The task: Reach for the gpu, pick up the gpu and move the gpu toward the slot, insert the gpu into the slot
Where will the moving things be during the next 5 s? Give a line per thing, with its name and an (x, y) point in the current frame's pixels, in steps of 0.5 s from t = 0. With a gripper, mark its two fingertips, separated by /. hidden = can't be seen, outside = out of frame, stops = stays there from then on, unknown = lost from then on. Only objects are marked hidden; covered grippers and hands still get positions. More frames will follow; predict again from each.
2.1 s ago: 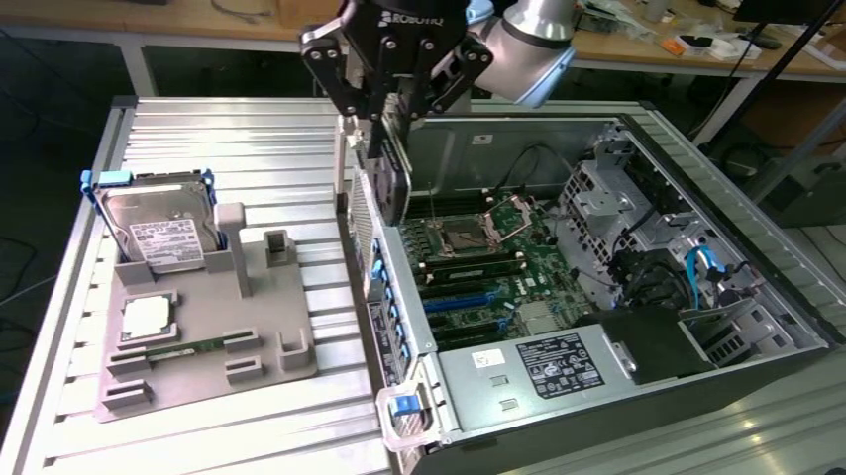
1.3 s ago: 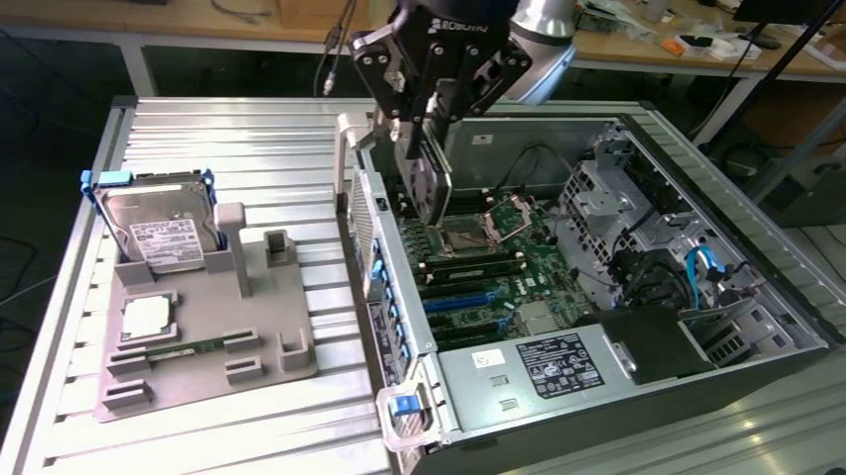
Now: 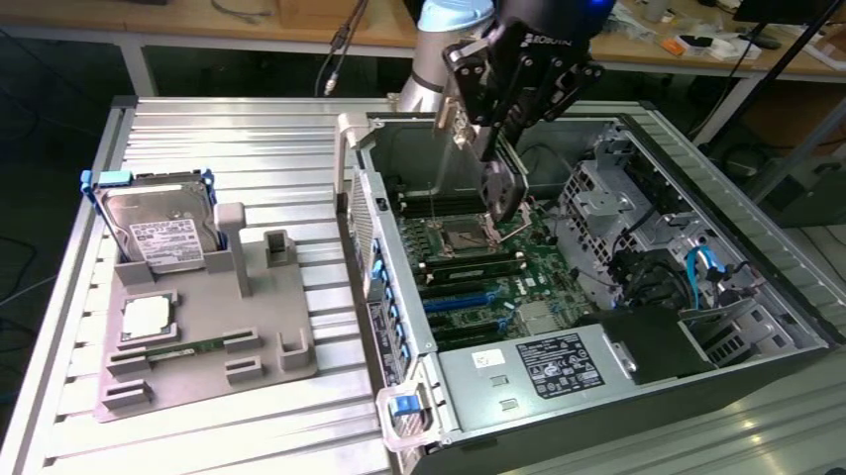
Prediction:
graphics card: (489, 160) (508, 160) (527, 159) (544, 159) (562, 158) (562, 158) (561, 158) (559, 159) stops
gripper: (499, 152)/(482, 153) (520, 152)/(505, 154) (541, 153)/(526, 154) (561, 153)/(547, 155) (577, 154)/(563, 155) (578, 154)/(564, 155) (578, 154)/(565, 155) (577, 154)/(565, 157) stops

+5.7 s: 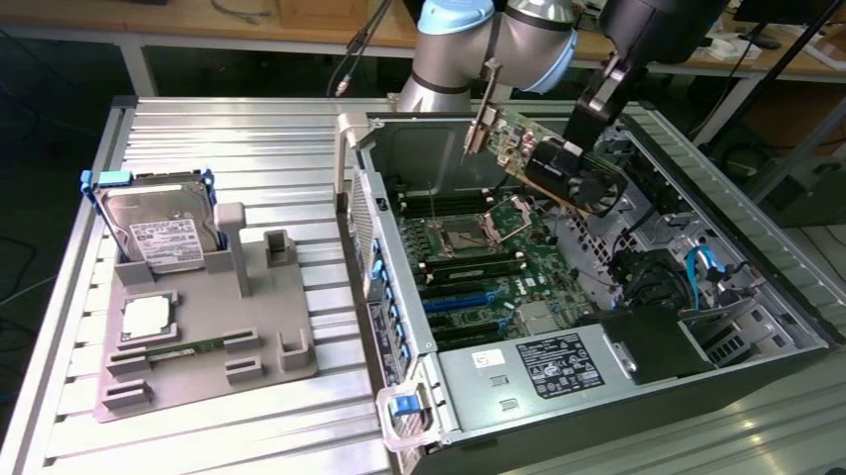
graphics card: (551, 161) (549, 162) (547, 163) (545, 164) (544, 166) (543, 168) (541, 170) (540, 175) (537, 183) (533, 193) (531, 202)
gripper: (570, 157)/(565, 165) (569, 158)/(565, 167) (568, 159)/(565, 168) (566, 160)/(566, 170) (565, 161)/(566, 171) (565, 162)/(567, 173) (563, 163)/(567, 175) (562, 166)/(567, 177) (559, 171)/(565, 183) (554, 179)/(562, 191) (552, 183)/(561, 195)

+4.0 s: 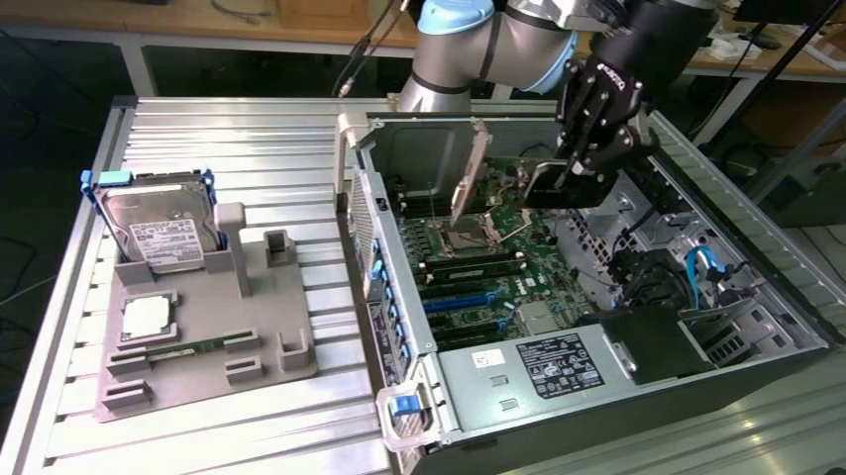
graphics card: (537, 183) (533, 193) (531, 202) (529, 209) (527, 215) (523, 218) (518, 218) (505, 234) (492, 251) (484, 258) (476, 265)
gripper: (559, 171)/(565, 183) (554, 179)/(562, 191) (552, 183)/(561, 195) (549, 189)/(559, 200) (546, 195)/(557, 206) (545, 198)/(555, 209) (543, 202)/(552, 213) (541, 207)/(549, 218) (515, 237)/(521, 248) (489, 254)/(495, 265) (476, 265)/(481, 276)

